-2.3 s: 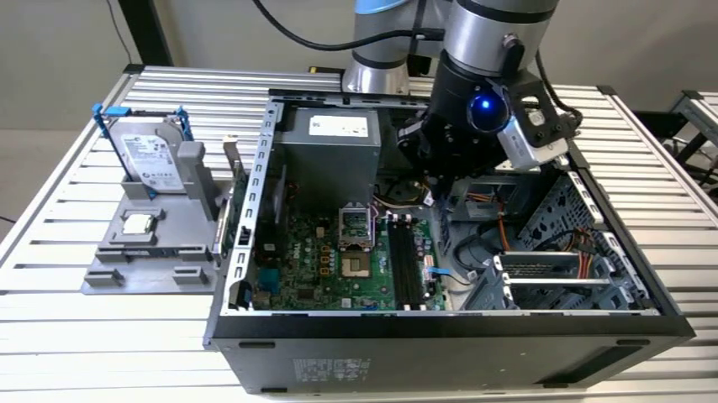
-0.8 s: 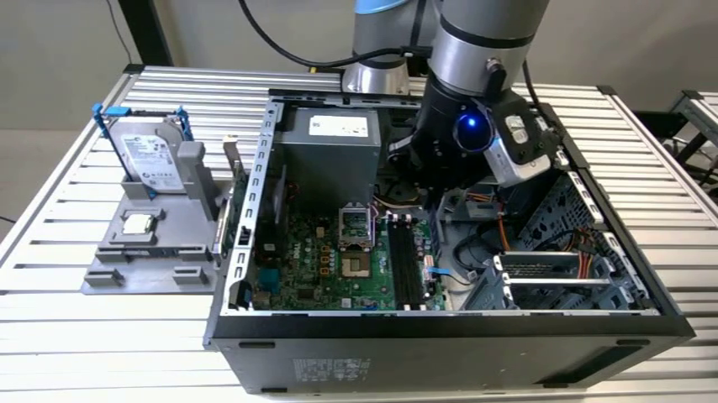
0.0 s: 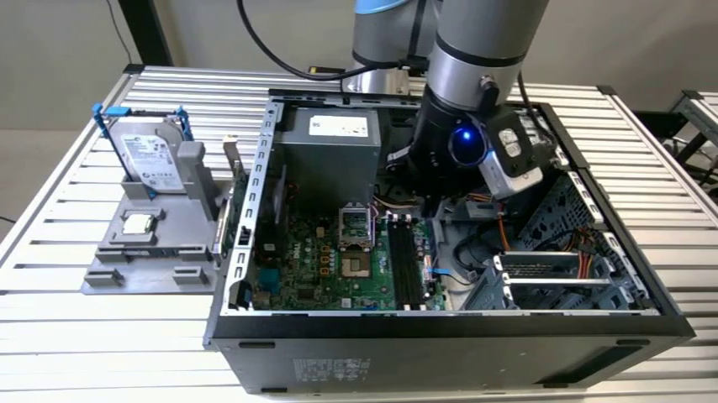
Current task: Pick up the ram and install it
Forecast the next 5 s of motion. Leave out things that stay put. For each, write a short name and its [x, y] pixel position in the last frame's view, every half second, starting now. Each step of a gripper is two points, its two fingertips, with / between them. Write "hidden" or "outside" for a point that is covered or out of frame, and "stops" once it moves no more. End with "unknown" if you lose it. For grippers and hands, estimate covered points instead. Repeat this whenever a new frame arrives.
RAM stick: [431, 234] [428, 238] [426, 242] [424, 246] [422, 250] [421, 254] [421, 255] stops
gripper: [427, 212]/[427, 212] [425, 216]/[425, 216] [423, 220]/[423, 220] [421, 224]/[421, 224] [420, 228]/[420, 228] [419, 232]/[419, 232] [418, 235]/[418, 235] [418, 238]/[418, 238] [418, 240]/[418, 240] stops

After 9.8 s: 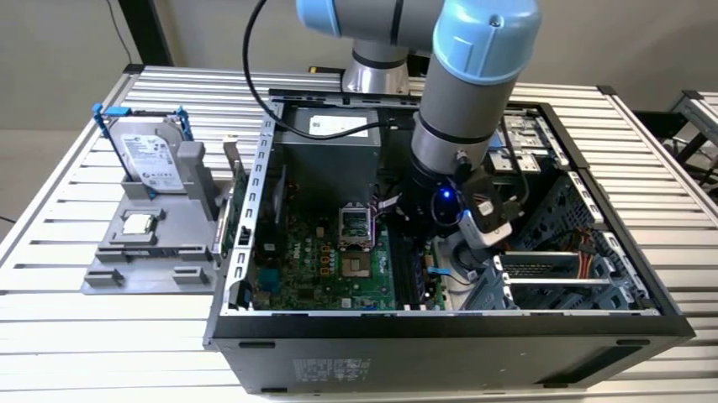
gripper: [414, 249]/[414, 249] [414, 250]/[414, 250] [414, 250]/[414, 250] [445, 245]/[386, 244] [448, 238]/[387, 237] [451, 231]/[389, 230] [418, 236]/[418, 236] stops

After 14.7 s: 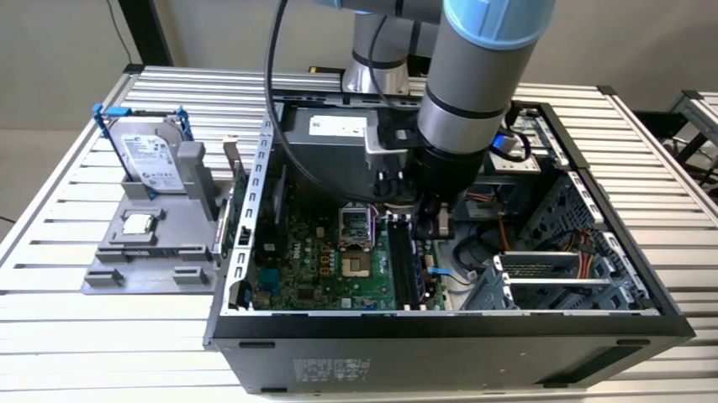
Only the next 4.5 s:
gripper: [418, 236]/[418, 236] [418, 240]/[418, 240] [418, 241]/[418, 241] [418, 242]/[418, 242] [417, 245]/[417, 245] [416, 248]/[416, 248] [415, 250]/[415, 250] [417, 243]/[417, 243] [421, 233]/[421, 233] [425, 223]/[425, 223]

